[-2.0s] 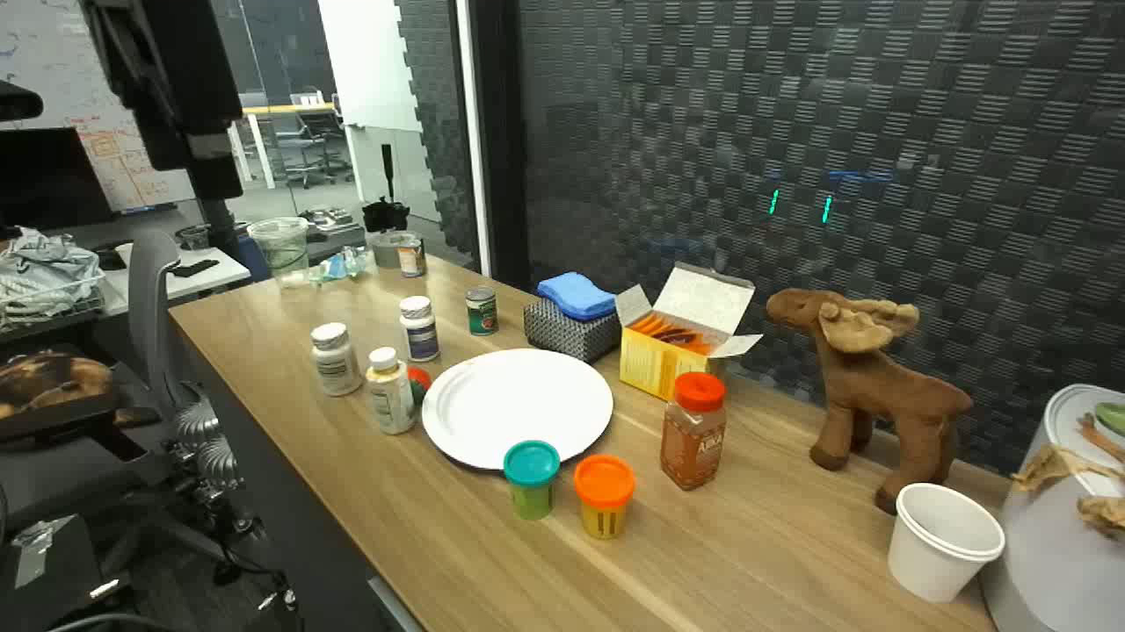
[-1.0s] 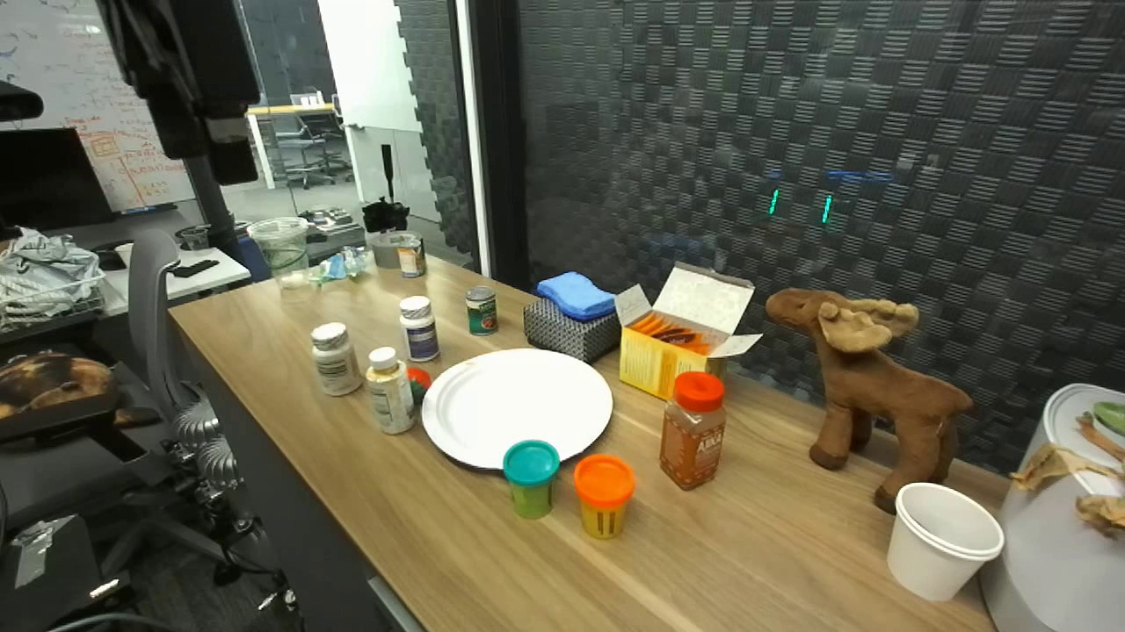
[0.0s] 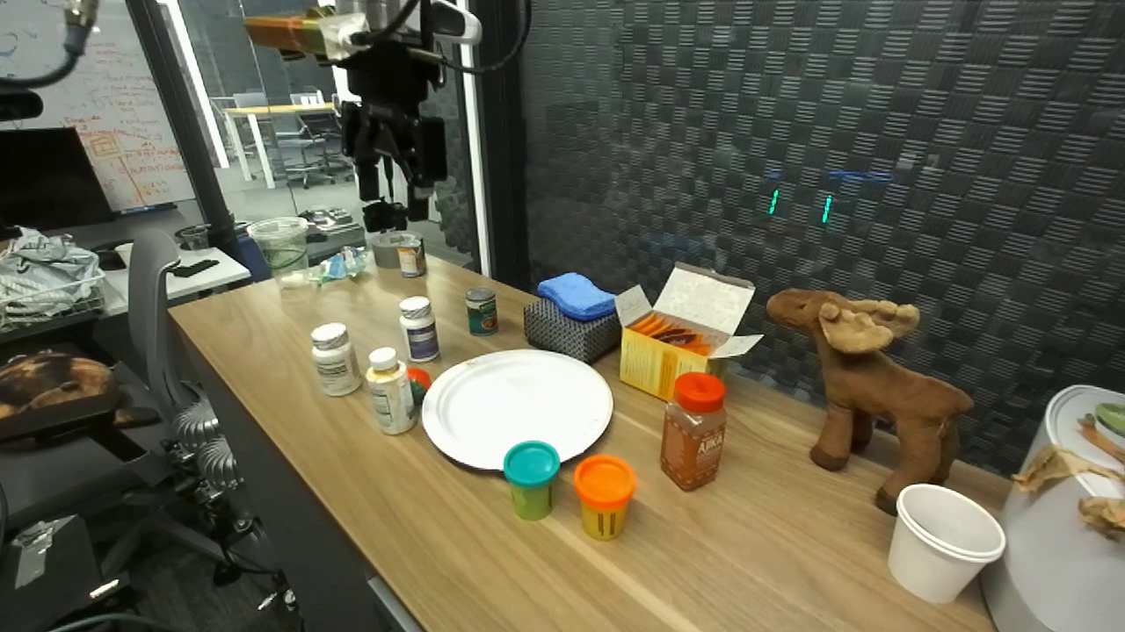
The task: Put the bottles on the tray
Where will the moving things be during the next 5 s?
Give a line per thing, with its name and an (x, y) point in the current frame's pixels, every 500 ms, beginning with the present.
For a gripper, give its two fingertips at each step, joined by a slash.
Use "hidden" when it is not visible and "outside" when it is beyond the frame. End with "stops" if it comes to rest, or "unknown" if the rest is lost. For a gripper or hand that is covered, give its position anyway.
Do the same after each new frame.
green bottle with gray cap: (482, 311) (482, 311) (482, 311) (482, 311) (482, 311) (482, 311) (483, 310) (491, 302) (505, 274) (508, 302) (526, 331)
gripper: (420, 219)/(374, 202) (441, 242)/(402, 224) (462, 273)/(428, 253) (475, 294)/(442, 272) (480, 304)/(448, 282) (489, 311)/(457, 289) (487, 313)/(469, 300) (493, 296)/(479, 287) (508, 258)/(493, 250) (506, 305)/(491, 294) (528, 330)/(511, 318)

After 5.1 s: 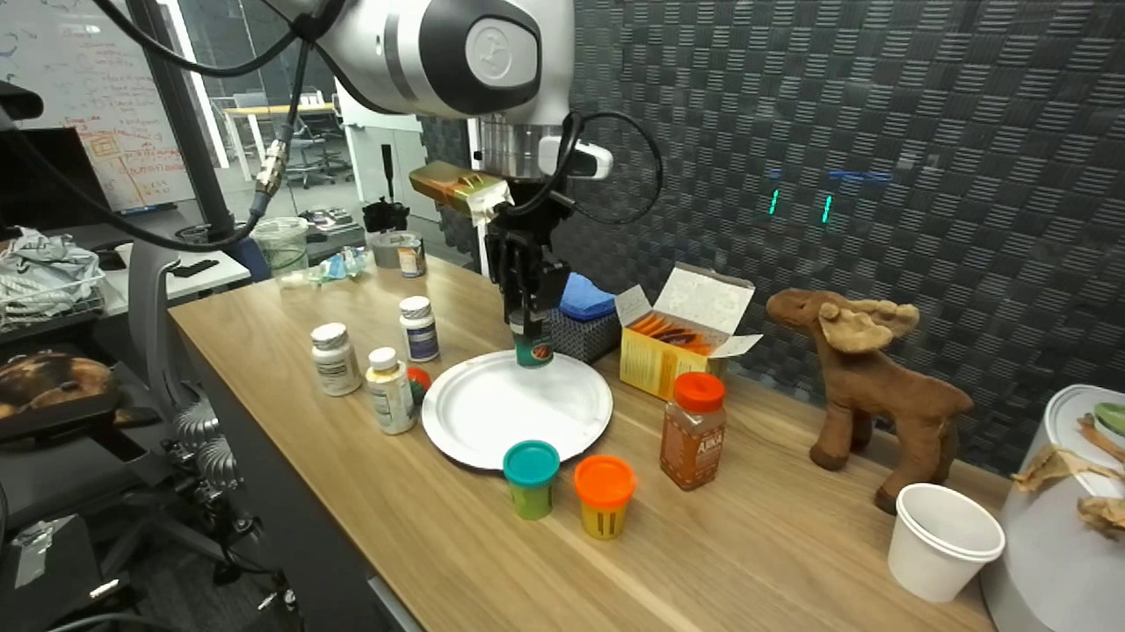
green bottle with gray cap: (531, 339) (544, 360) (553, 365) stops
white bottle with purple label: (420, 330) (420, 330) (420, 330) (420, 330) (420, 330) (420, 330) (420, 330) (420, 330) (430, 324) (449, 314) (469, 303)
gripper: (533, 337)/(515, 324) (548, 358)/(529, 345) (556, 364)/(537, 350) (568, 335)/(531, 309) (500, 266)/(461, 243) (426, 298)/(388, 281) (419, 312)/(379, 298) (425, 308)/(385, 295) (426, 314)/(405, 308) (441, 298)/(420, 293) (470, 274)/(449, 268)

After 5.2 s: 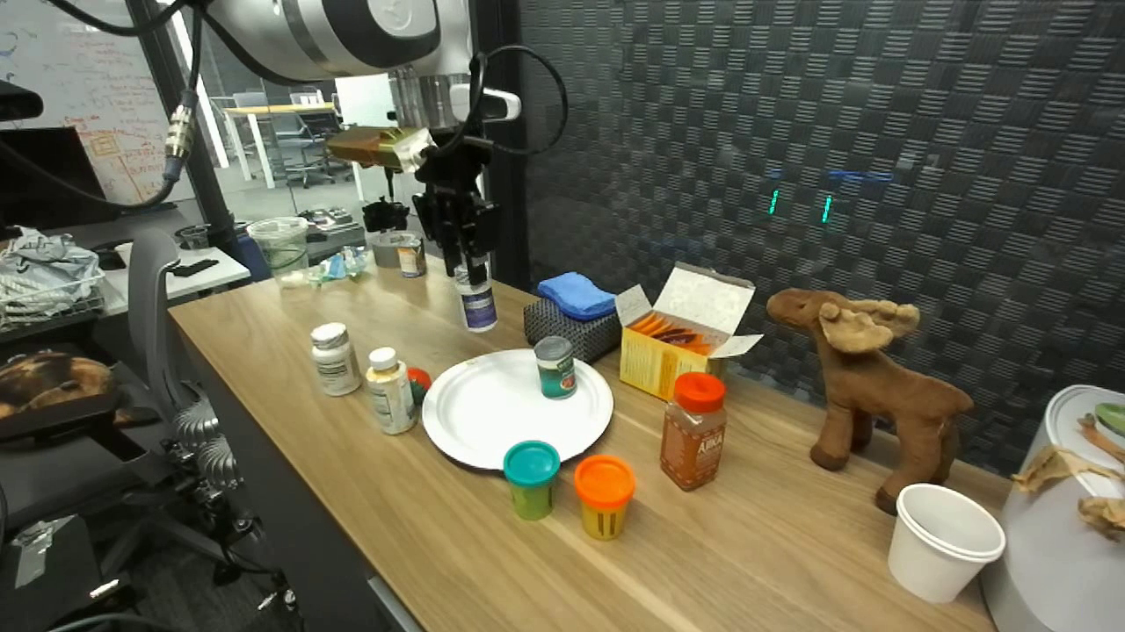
white bottle with purple label: (476, 298) (496, 323) (503, 346) (519, 346) stops
gripper: (479, 282)/(459, 275) (501, 307)/(480, 299) (508, 330)/(488, 321) (525, 335)/(505, 324) (527, 336)/(507, 326) (527, 332)/(492, 316) (505, 296)/(462, 277) (429, 320)/(390, 294) (402, 356)/(361, 328) (402, 366)/(364, 342) (387, 378)/(372, 369)

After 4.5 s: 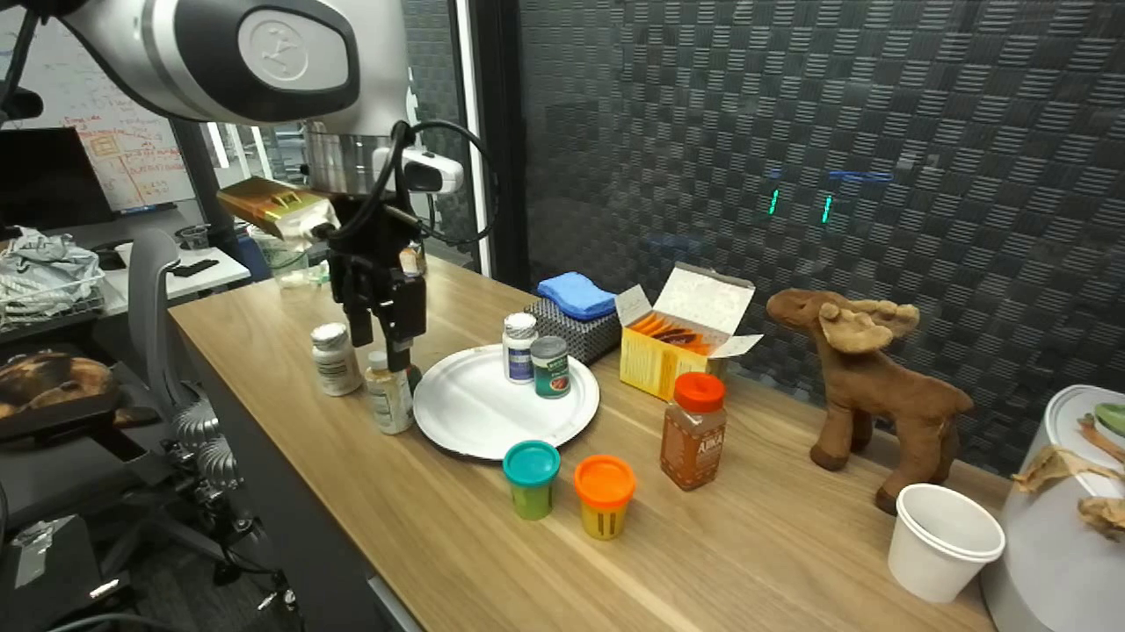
white bottle with yellow neck: (388, 391) (388, 390) (385, 372) (392, 343) (452, 326) (494, 356) (525, 372) (541, 373) (545, 377) stops
gripper: (401, 367)/(365, 345) (387, 378)/(372, 369) (382, 355)/(367, 346) (363, 319)/(347, 310) (450, 303)/(435, 294) (495, 342)/(479, 333) (526, 354)/(510, 346) (541, 354)/(525, 346) (544, 360)/(528, 352) (553, 366)/(525, 351) (555, 322)/(507, 298)

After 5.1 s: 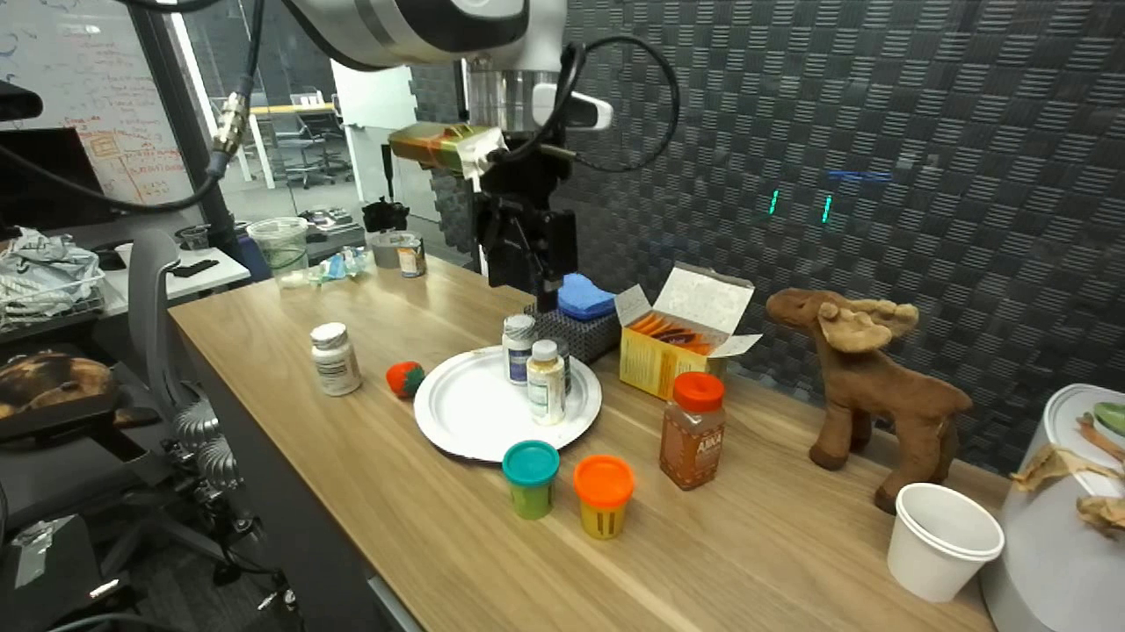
wide white pill bottle: (336, 360) (336, 360) (336, 360) (336, 360) (336, 360) (336, 360) (336, 360) (341, 351) (371, 302) (404, 322) (437, 342)
gripper: (547, 310)/(501, 288) (447, 273)/(410, 254) (367, 292)/(331, 278) (324, 319)/(284, 305) (343, 332)/(294, 319) (355, 338)/(303, 326) (345, 345)/(318, 340) (347, 336)/(321, 331) (376, 290)/(352, 284) (431, 288)/(409, 279) (451, 317)/(430, 306)

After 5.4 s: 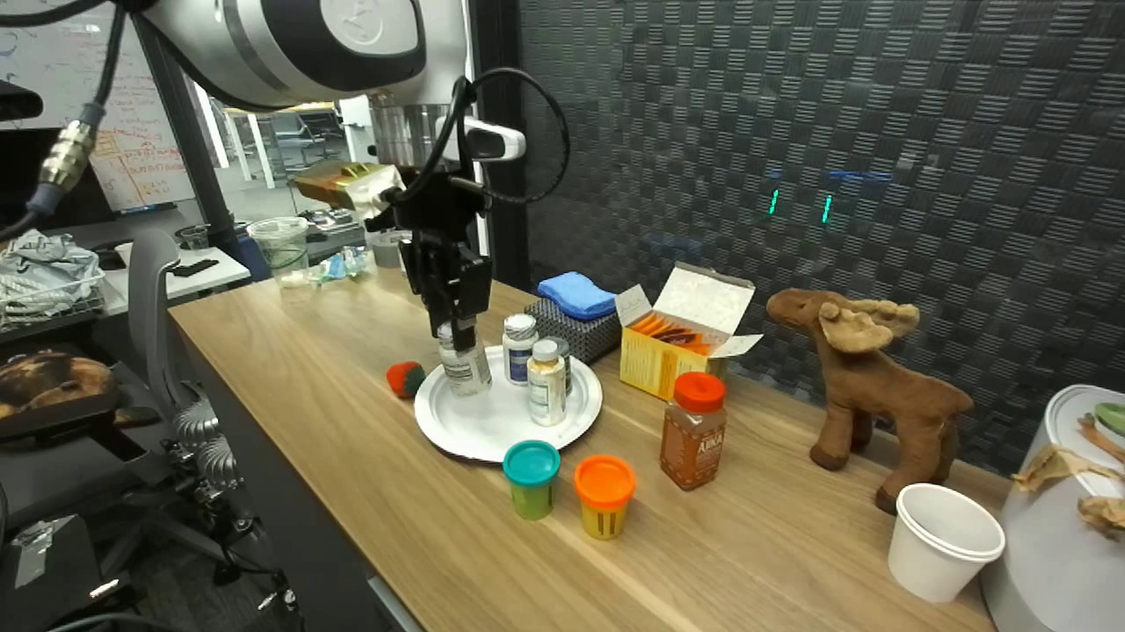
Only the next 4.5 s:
wide white pill bottle: (464, 358) (486, 370) (501, 385) (507, 396) stops
gripper: (466, 347)/(445, 336) (489, 356)/(469, 345) (504, 376)/(483, 363) (513, 382)/(492, 368) (514, 390)/(482, 370) (489, 333)/(446, 306) (391, 280)/(354, 262) (393, 341)/(356, 324) (403, 368)/(366, 349) (413, 379)/(376, 359)

